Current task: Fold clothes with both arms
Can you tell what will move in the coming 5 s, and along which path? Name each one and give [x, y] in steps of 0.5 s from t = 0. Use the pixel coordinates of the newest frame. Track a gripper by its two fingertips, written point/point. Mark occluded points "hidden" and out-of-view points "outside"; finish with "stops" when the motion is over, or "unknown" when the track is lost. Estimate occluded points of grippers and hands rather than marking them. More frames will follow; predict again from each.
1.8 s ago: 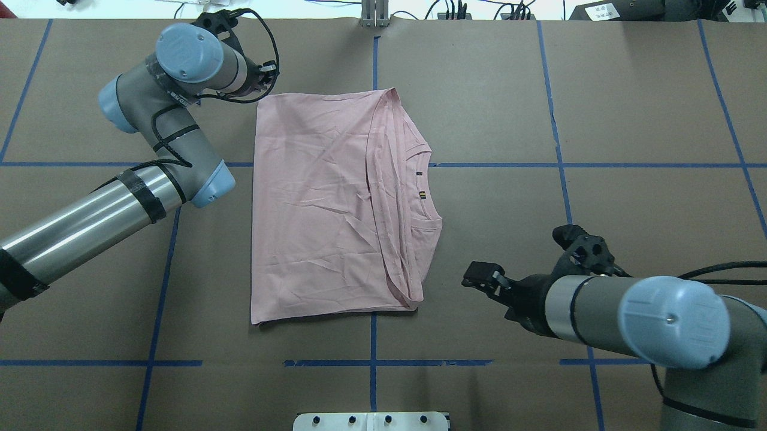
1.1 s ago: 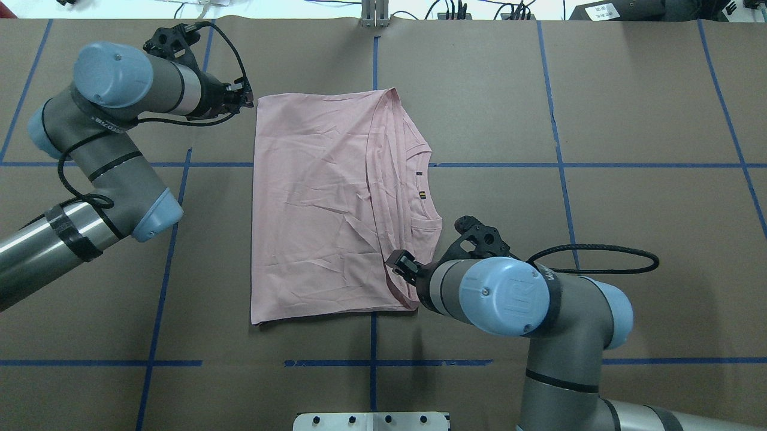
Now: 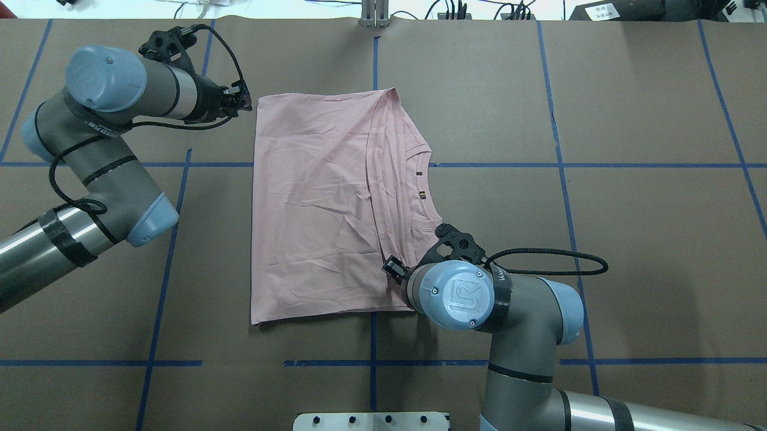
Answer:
pink shirt: [339, 206] [339, 206] [339, 206] [339, 206] [341, 209] [350, 225] [356, 238] [358, 239] [358, 239] [358, 239] [362, 245]
robot's left gripper: [238, 113]/[251, 107] [238, 113]/[250, 108] [237, 113]/[250, 107] [236, 113]/[249, 107] [236, 127]/[248, 119] [245, 210]/[259, 197] [264, 320]/[285, 301] [254, 368]/[280, 344] [258, 374]/[281, 354] [260, 369]/[280, 351] [272, 357]/[272, 356]
robot's right gripper: [395, 274]/[425, 296] [396, 278]/[425, 300] [398, 280]/[423, 299] [407, 288]/[408, 288] [409, 285]/[410, 286] [418, 308]/[420, 309] [423, 321]/[424, 322] stops

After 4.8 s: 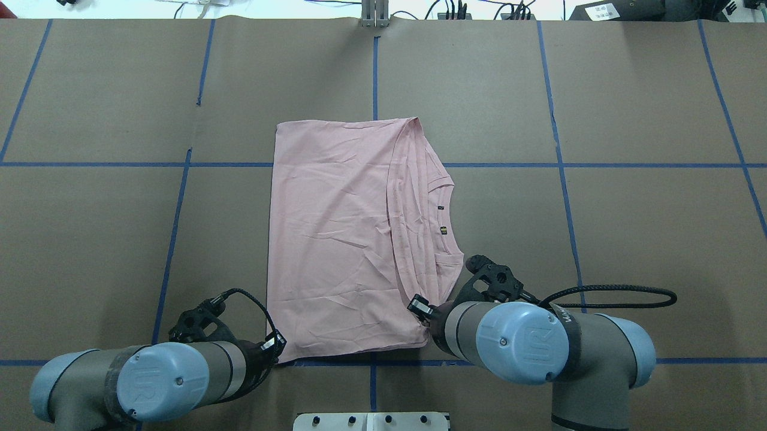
pink shirt: [358, 239] [367, 253] [376, 266] [382, 253] [384, 224] [382, 221] [379, 218] [380, 214] [381, 209] stops
robot's left gripper: [267, 362]/[276, 354] [276, 356]/[276, 356] [271, 361]/[272, 360] [282, 297]/[283, 296] [286, 195]/[286, 194] [285, 185]/[285, 185] [279, 150]/[284, 148] [244, 105]/[264, 97] [165, 88]/[187, 86] outside outside
robot's right gripper: [426, 320]/[427, 321] [429, 321]/[431, 322] [450, 347]/[451, 348] [459, 291]/[461, 293] [443, 194]/[444, 195] [439, 176]/[440, 177] [434, 155]/[435, 156] [462, 96]/[485, 109] [545, 67]/[584, 80] [718, 48]/[764, 47] outside

